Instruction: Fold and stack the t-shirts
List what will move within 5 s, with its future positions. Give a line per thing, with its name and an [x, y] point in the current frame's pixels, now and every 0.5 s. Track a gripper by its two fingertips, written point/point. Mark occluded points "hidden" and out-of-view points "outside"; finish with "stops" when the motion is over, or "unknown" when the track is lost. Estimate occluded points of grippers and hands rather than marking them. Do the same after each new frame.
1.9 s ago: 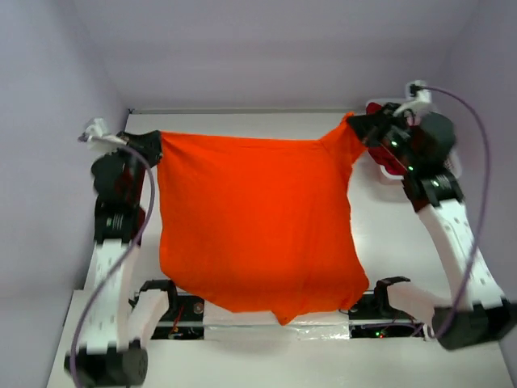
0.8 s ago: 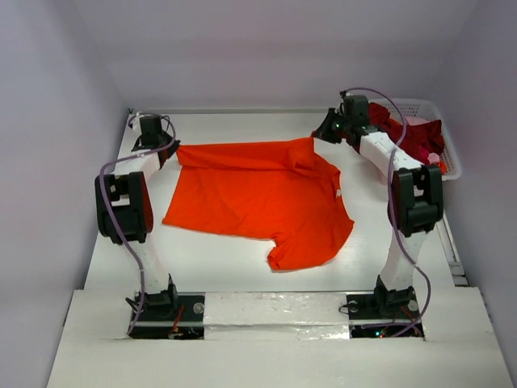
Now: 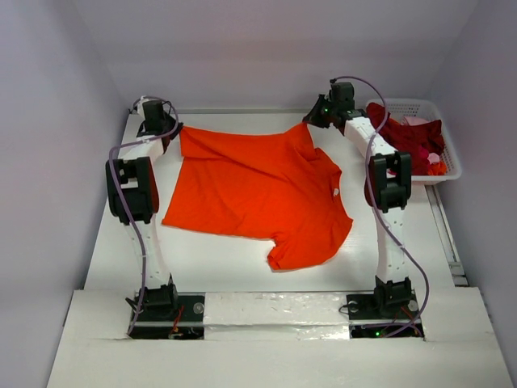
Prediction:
orange t-shirt: [263, 193] [262, 184] [263, 173] [263, 174] [265, 177] stops
robot's left gripper: [179, 126]/[180, 125] [182, 120]/[183, 119] [183, 113]/[184, 112] [181, 114]/[182, 113] [169, 126]/[183, 108] [166, 140]/[180, 121] [186, 104]/[192, 96] [200, 129]/[205, 121] [200, 128]/[205, 121] [193, 134]/[199, 128] [205, 173]/[206, 172]
robot's right gripper: [303, 120]/[303, 120] [315, 111]/[315, 111] [319, 107]/[319, 107] [317, 106]/[317, 106] [314, 103]/[322, 109] [310, 100]/[325, 112] [298, 91]/[314, 101] [285, 113]/[298, 119] [290, 164]/[290, 164] [292, 163]/[292, 163] [303, 179]/[303, 179]

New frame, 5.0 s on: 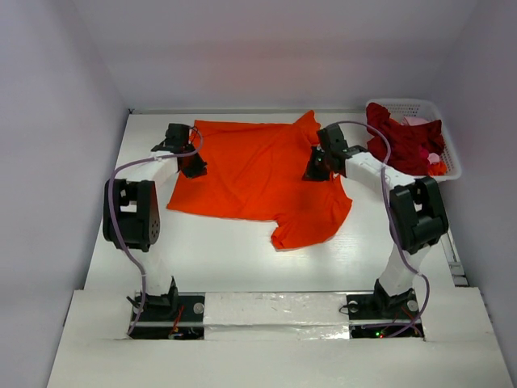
orange t-shirt: [265, 178] [265, 178] [265, 180] [263, 187] [263, 187] [262, 187] [262, 191] [264, 197] stops
robot's left gripper: [205, 173]/[206, 172] [205, 192]/[206, 192] [208, 200]/[209, 200] [208, 219]/[209, 219] [202, 219]/[204, 218] [204, 211]/[206, 210] [205, 228]/[207, 227] [211, 235]/[212, 234] [211, 239]/[212, 239] stops
robot's right gripper: [303, 179]/[303, 179] [304, 206]/[304, 206] [303, 216]/[303, 216] [307, 227]/[307, 227] [311, 235]/[311, 235] [306, 230]/[306, 230] [291, 237]/[291, 237] [308, 255]/[308, 255] [311, 256]/[311, 256] [309, 261]/[309, 261] [316, 268]/[316, 268]

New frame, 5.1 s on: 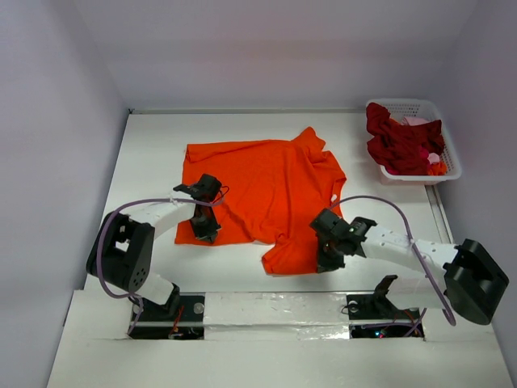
orange t-shirt: [264, 199] [264, 199] [264, 199] [264, 200] [265, 201] [265, 202] [266, 205] [269, 210] stops
robot's left gripper: [211, 241]/[213, 241] [214, 239]/[215, 238] [214, 238]/[216, 237] [217, 234]/[218, 234] [217, 235]/[218, 234] [218, 232]/[219, 232] [218, 231]/[219, 230] [218, 232]/[219, 232] [217, 235]/[219, 234] [219, 202]/[221, 201] [201, 164]/[212, 157]
robot's right gripper: [318, 271]/[318, 271] [307, 252]/[307, 252] [307, 254]/[307, 254] [314, 267]/[314, 267] [320, 274]/[320, 274] [303, 258]/[303, 258] [300, 266]/[300, 266] [308, 274]/[308, 274] [315, 280]/[315, 280] [306, 231]/[308, 232] [329, 149]/[348, 159]

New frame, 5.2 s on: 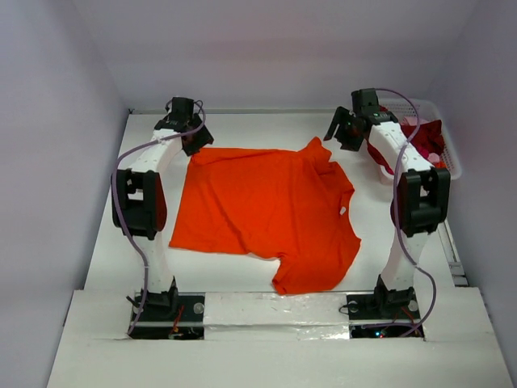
robot's left gripper: [200, 150]/[211, 143] [191, 158]/[197, 154] [189, 162]/[194, 158] [194, 160]/[199, 157] [193, 158]/[198, 155] [190, 160]/[196, 156] [191, 160]/[197, 156] [190, 155]/[196, 151] [193, 154]/[199, 150] stops
robot's right gripper: [326, 139]/[341, 147] [326, 118]/[340, 126] stops

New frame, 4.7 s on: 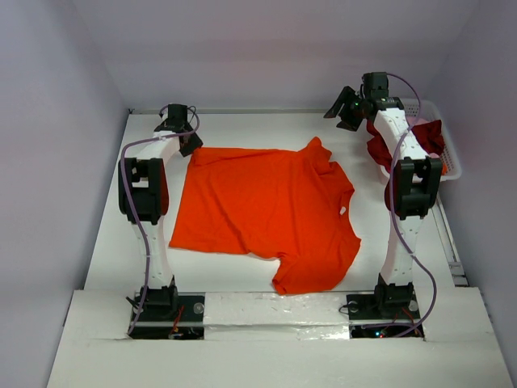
robot's right gripper: [325, 117]/[337, 125] [325, 117]/[337, 125] [325, 116]/[336, 124] [326, 115]/[337, 124] [326, 115]/[337, 124] [328, 127]/[339, 136] [324, 149]/[334, 157] [322, 146]/[331, 154] [324, 147]/[332, 155] [323, 135]/[331, 143] [323, 145]/[330, 153]

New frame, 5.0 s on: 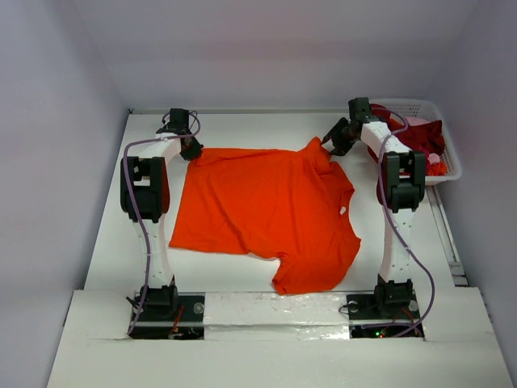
white laundry basket with clothes: [414, 141] [414, 141] [414, 141] [414, 141] [414, 141] [407, 140] [398, 138] [396, 138] [396, 138] [397, 138] [401, 139]
robot's right gripper: [323, 145]/[330, 153] [325, 148]/[333, 157] [332, 142]/[341, 151] [332, 145]/[339, 154] [330, 148]/[337, 157] [325, 147]/[332, 157] [314, 149]/[322, 158] [316, 139]/[325, 148] [301, 124]/[311, 132] [297, 141]/[305, 150] [320, 132]/[326, 143]

